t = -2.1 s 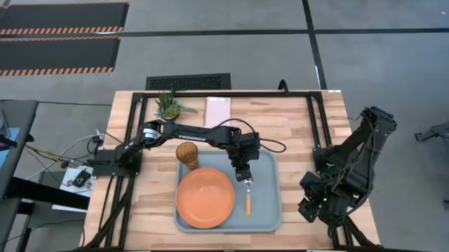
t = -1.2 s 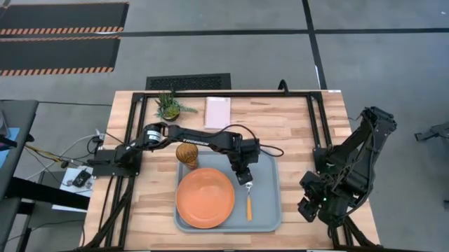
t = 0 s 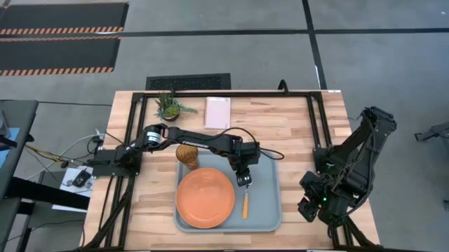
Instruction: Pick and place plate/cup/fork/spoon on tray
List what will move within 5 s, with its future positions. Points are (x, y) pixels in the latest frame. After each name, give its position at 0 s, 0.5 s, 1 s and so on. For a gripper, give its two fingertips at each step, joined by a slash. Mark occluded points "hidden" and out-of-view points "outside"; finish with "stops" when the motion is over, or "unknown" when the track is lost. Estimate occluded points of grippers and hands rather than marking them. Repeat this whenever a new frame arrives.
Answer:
pink-handled fork: hidden hidden (311, 190) hidden hidden hidden (302, 181) (287, 165) (277, 169) stops
robot's left gripper: (246, 175)/(247, 176) (245, 175)/(245, 176) (244, 171)/(245, 173) (259, 157)/(260, 159) (256, 154)/(258, 161) (257, 152)/(259, 159) (258, 147)/(262, 153) (268, 146)/(272, 151) (268, 146)/(272, 151) (269, 147)/(270, 149) (268, 147)/(268, 148)
robot's right gripper: (299, 205)/(306, 196) (298, 205)/(305, 195) (300, 197)/(309, 190) (304, 199)/(316, 197) (303, 200)/(315, 199) (309, 199)/(310, 199) (300, 189)/(301, 189) (287, 174)/(289, 174) (277, 176)/(279, 175) (276, 177)/(277, 176) (278, 174)/(279, 173)

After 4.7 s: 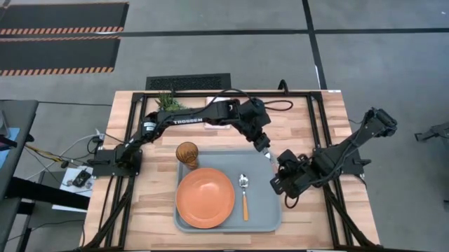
pink-handled fork: (275, 168) (275, 168) (273, 167) (269, 172) (265, 184) (261, 196) (259, 200) (258, 198) stops
robot's left gripper: (269, 147)/(269, 147) (267, 148)/(268, 149) (266, 149)/(266, 149) (262, 150)/(262, 150) (261, 177)/(261, 177) (259, 183)/(259, 183) (260, 172)/(260, 172) (258, 177)/(258, 177) (256, 175)/(256, 175) stops
robot's right gripper: (277, 175)/(279, 174) (278, 174)/(280, 173) (278, 174)/(280, 172) (287, 192)/(293, 187) (300, 199)/(308, 194) stops

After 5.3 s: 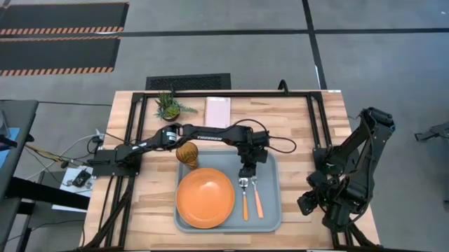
robot's left gripper: (254, 174)/(254, 174) (254, 173)/(254, 175) (256, 172)/(255, 177) (260, 153)/(258, 157) (229, 102)/(226, 110) (200, 82)/(199, 92) (206, 86)/(206, 95) (206, 85)/(206, 95) (207, 84)/(206, 93) (207, 82)/(207, 92) (207, 78)/(207, 88)
robot's right gripper: (300, 198)/(307, 193) (300, 198)/(307, 193) (300, 198)/(307, 193) (284, 197)/(291, 191) (254, 179)/(260, 172) (246, 173)/(250, 166) (244, 169)/(249, 161) (245, 171)/(250, 164) (244, 169)/(249, 162) (241, 167)/(247, 160) (244, 170)/(249, 164)

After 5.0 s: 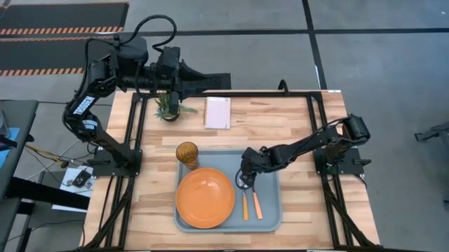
robot's left gripper: (207, 78)/(207, 88) (207, 78)/(207, 88) (207, 78)/(207, 88) (207, 78)/(207, 87) (207, 78)/(207, 87) (207, 77)/(208, 86) (194, 72)/(195, 81) (170, 82)/(170, 92) (152, 109)/(150, 116) (159, 124)/(157, 130) (167, 129)/(166, 135)
robot's right gripper: (244, 170)/(249, 164) (244, 172)/(249, 165) (244, 172)/(250, 165) (245, 173)/(251, 166) (247, 172)/(253, 166) (244, 172)/(249, 165) (252, 143)/(255, 136) (279, 134)/(280, 126) (283, 137)/(284, 130) (281, 143)/(281, 136) (280, 144)/(281, 137)

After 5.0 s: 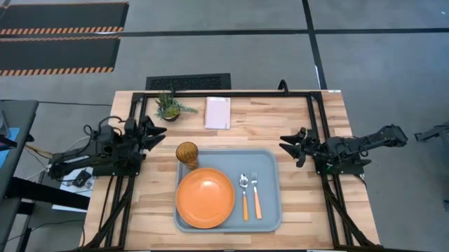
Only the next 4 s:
robot's left gripper: (167, 129)/(166, 135) (171, 133)/(170, 139) (173, 136)/(172, 141) (173, 132)/(173, 137) (176, 137)/(176, 142) stops

